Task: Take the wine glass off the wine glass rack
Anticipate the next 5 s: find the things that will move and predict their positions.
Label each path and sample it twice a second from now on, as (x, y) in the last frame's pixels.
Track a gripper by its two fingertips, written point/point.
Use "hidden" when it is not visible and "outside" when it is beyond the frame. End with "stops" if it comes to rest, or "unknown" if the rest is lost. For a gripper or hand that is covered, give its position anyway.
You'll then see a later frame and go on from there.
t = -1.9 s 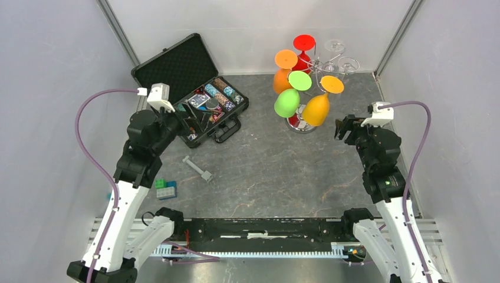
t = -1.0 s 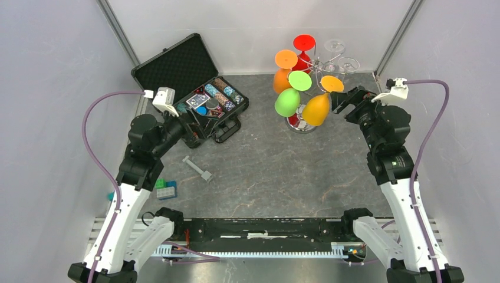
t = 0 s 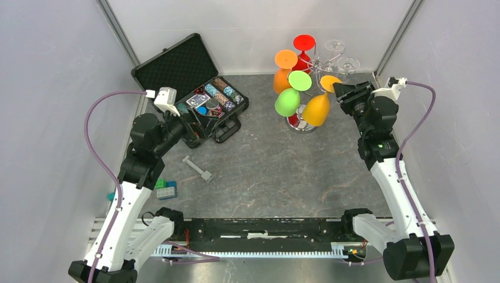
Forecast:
yellow wine glass: (320, 104) (330, 95) (324, 97) (321, 97) (322, 94) (334, 94) (335, 115) (315, 148) (299, 157) (293, 160) (296, 152)
robot's left gripper: (198, 115)/(217, 117) (197, 116)/(216, 117) (197, 118)/(216, 118) (196, 118)/(215, 118) (196, 118)/(215, 117) (195, 117)/(214, 117) (202, 119)/(219, 123) (258, 140)/(267, 154) (287, 143)/(289, 166) (304, 142)/(303, 158) (292, 138)/(297, 159)
robot's right gripper: (336, 83)/(340, 89) (340, 84)/(340, 84) (336, 85)/(336, 85) (331, 86)/(331, 86) (334, 82)/(334, 82) (348, 80)/(348, 80) (352, 103)/(352, 103) (327, 139)/(327, 139) (315, 147)/(315, 147) (313, 148)/(313, 148) (315, 142)/(315, 142)

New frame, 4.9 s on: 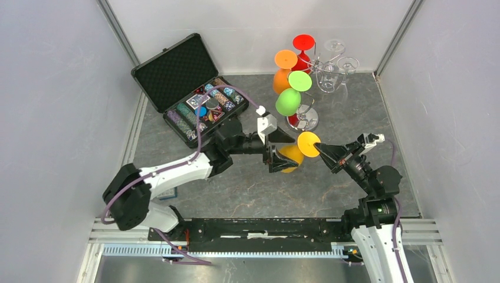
yellow wine glass: (295, 154) (299, 138) (307, 126) (311, 124) (309, 125) (308, 126) (304, 128) (294, 130) (249, 142) (217, 158) (206, 154)
robot's left gripper: (295, 141)/(298, 163) (264, 120)/(274, 120) (285, 133)/(284, 124) (287, 130)/(284, 122) (287, 135)/(286, 130) (286, 135)/(286, 130) (288, 131)/(285, 128) (286, 129)/(286, 129) (258, 135)/(258, 135) (226, 159)/(226, 159) (205, 150)/(217, 152)
robot's right gripper: (314, 143)/(314, 143) (323, 129)/(323, 129) (336, 122)/(336, 122) (341, 122)/(341, 122) (337, 123)/(337, 123) (336, 123)/(336, 123) (338, 123)/(338, 123) (337, 123)/(329, 129) (330, 132)/(332, 145) (327, 145)/(338, 156) (318, 150)/(331, 161)

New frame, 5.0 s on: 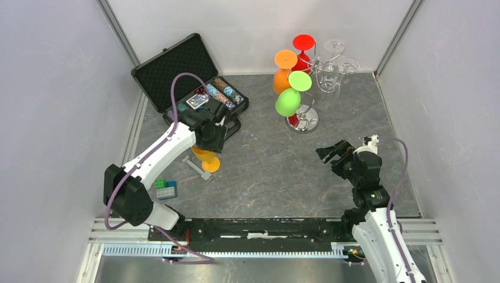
green wine glass: (291, 96) (291, 96) (291, 96) (292, 97) (293, 99) (293, 94) (290, 90) (289, 88) (282, 86) (279, 81) (286, 80)
robot's left gripper: (203, 149)/(217, 152) (193, 123)/(217, 127) stops
robot's right gripper: (317, 150)/(330, 161) (307, 128)/(315, 136) (296, 98)/(299, 109) (304, 87)/(303, 96) (306, 84)/(305, 87) (304, 84)/(304, 84) (301, 85)/(301, 85) (300, 80)/(300, 80) (294, 79)/(294, 79) (289, 76)/(289, 76) (298, 74)/(298, 74)

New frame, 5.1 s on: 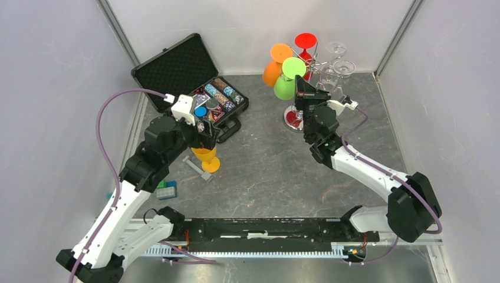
green wine glass: (288, 81) (288, 90) (288, 99) (285, 109) (289, 109) (283, 109) (274, 114) (252, 121) (235, 147) (230, 151) (231, 152)
robot's left gripper: (195, 123)/(218, 129) (195, 123)/(219, 129) (198, 123)/(221, 129) (233, 126)/(247, 125) (260, 120)/(260, 112) (263, 110)/(261, 108) (257, 114)/(257, 114) (251, 119)/(251, 119) (242, 147)/(242, 147) (239, 149)/(239, 149) (230, 137)/(247, 145)
robot's right gripper: (299, 76)/(299, 76) (303, 80)/(303, 80) (300, 90)/(300, 90) (302, 107)/(302, 107) (314, 113)/(314, 113) (316, 112)/(316, 112) (317, 114)/(311, 118) (327, 129)/(331, 138) (333, 137)/(347, 147) (334, 138)/(351, 147) (323, 134)/(345, 139)

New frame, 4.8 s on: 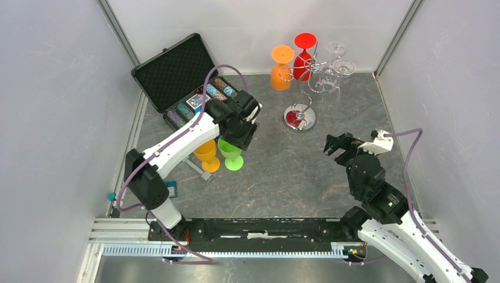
robot's left gripper: (233, 144)/(245, 150) (222, 128)/(244, 139) stops
robot's right gripper: (329, 135)/(350, 143) (324, 105)/(351, 107) (338, 43)/(368, 47) (363, 63)/(376, 75) (358, 60)/(362, 69) (349, 65)/(350, 71) (349, 67)/(350, 68) (353, 64)/(353, 64) (357, 62)/(357, 62) (354, 64)/(354, 64) (342, 62)/(342, 62)

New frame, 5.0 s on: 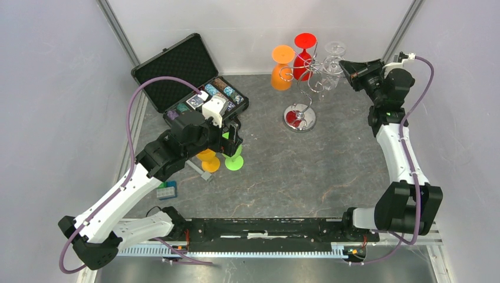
clear wine glass: (327, 81) (339, 77) (358, 87) (344, 121) (324, 139) (313, 143) (310, 143) (302, 130) (293, 116) (284, 103) (281, 103)
robot's left gripper: (219, 129)/(241, 139) (219, 129)/(241, 139) (218, 127)/(240, 137) (228, 127)/(248, 139) (266, 135)/(276, 154) (303, 133)/(304, 150) (317, 139)/(316, 151) (318, 142)/(318, 143) (305, 117)/(305, 118) (281, 83)/(282, 83) (274, 81)/(274, 81)
robot's right gripper: (343, 62)/(343, 62) (355, 56)/(355, 56) (375, 72)/(375, 72) (357, 112)/(357, 112) (334, 127)/(334, 127) (324, 130)/(324, 130) (324, 129)/(324, 129) (324, 126)/(323, 129) (324, 130)/(324, 135) (321, 131)/(318, 130) (305, 133)/(300, 129)

